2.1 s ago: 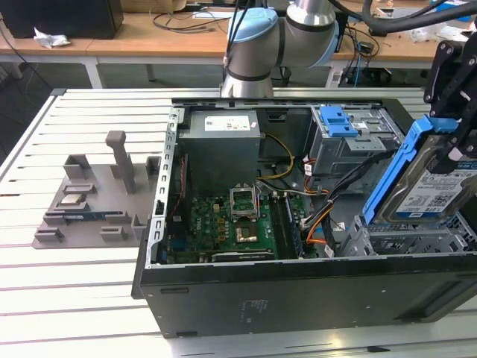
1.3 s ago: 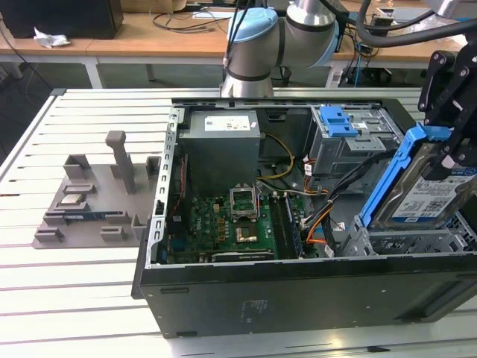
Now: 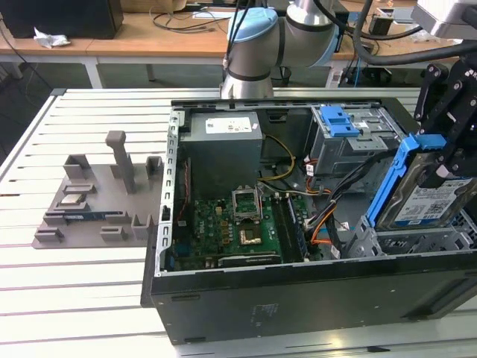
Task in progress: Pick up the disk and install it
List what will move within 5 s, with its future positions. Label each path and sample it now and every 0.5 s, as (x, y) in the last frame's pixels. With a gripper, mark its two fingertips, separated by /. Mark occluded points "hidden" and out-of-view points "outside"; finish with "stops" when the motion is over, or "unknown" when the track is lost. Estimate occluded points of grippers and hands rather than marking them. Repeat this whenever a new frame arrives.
hard disk in blue caddy: (425, 186) (424, 187) (424, 186) (426, 183) (424, 187) (422, 191) (420, 195) (418, 199) (415, 203) (412, 207) (391, 243)
gripper: (419, 168)/(429, 186) (416, 169)/(427, 187) (420, 164)/(431, 182) (418, 164)/(429, 181) (420, 164)/(431, 182) (419, 168)/(430, 186) (414, 174)/(424, 192) (410, 180)/(419, 197) (408, 182)/(417, 200) stops

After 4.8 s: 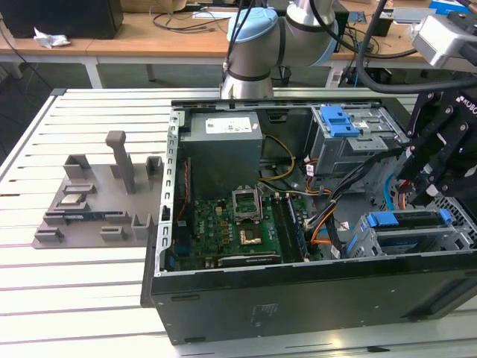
gripper: (407, 180)/(419, 202) (408, 182)/(417, 200) (411, 188)/(414, 194) (412, 191)/(412, 191) (415, 190)/(415, 190) (426, 187)/(426, 188) (435, 186)/(435, 187) (440, 187)/(441, 188) stops

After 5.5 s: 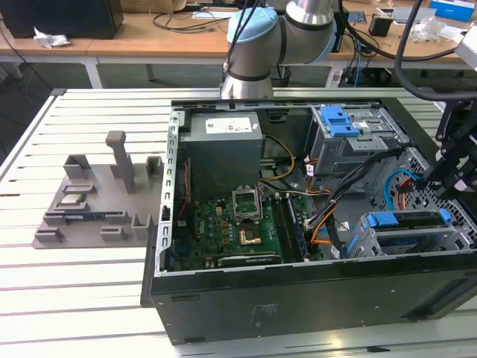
gripper: (436, 183)/(443, 195) (443, 180)/(453, 196) (448, 179)/(459, 195) (440, 172)/(450, 187) (428, 168)/(437, 182) (421, 169)/(429, 183) (420, 171)/(429, 185) (424, 177)/(426, 181) (425, 179)/(427, 182) (429, 185)/(431, 188) (435, 193)/(437, 197)

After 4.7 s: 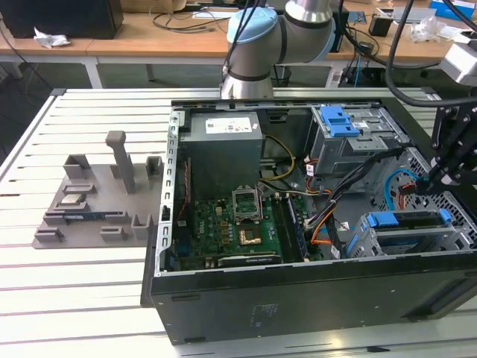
red and orange power cable: (409, 193) (412, 197) (414, 200) stops
gripper: (431, 187)/(433, 191) (436, 197)/(439, 200) (436, 202)/(439, 206) (431, 205)/(434, 209) (430, 205)/(432, 209) (429, 207)/(431, 211) (428, 208)/(431, 212) (428, 209)/(430, 213) (427, 209)/(430, 214) (429, 204)/(435, 212) (436, 196)/(442, 204)

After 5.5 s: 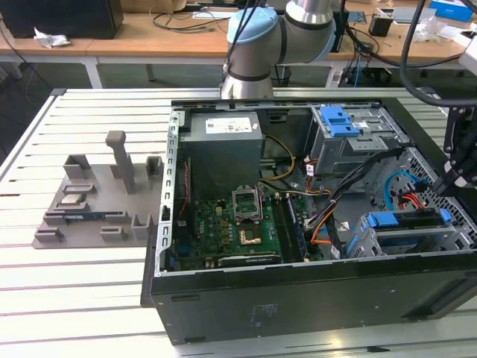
gripper: (446, 191)/(446, 192) (453, 183)/(453, 184) (453, 183)/(453, 183) (453, 183)/(453, 183) (451, 181)/(455, 185) (448, 175)/(460, 190) (452, 173)/(464, 189) (439, 172)/(451, 187) (425, 179)/(436, 194) (422, 182)/(433, 198) (424, 187)/(429, 194)

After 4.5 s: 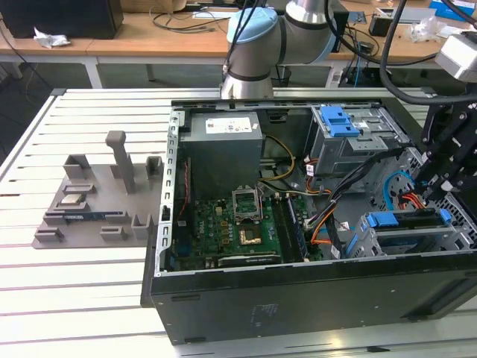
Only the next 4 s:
blue SATA data cable: (398, 184) (399, 185) (399, 186) (398, 188) (395, 192) stops
gripper: (422, 182)/(433, 198) (424, 187)/(429, 194) (425, 189)/(428, 192) (424, 193)/(426, 197) (419, 201)/(421, 204) (417, 204)/(420, 208) (415, 206)/(418, 210) stops

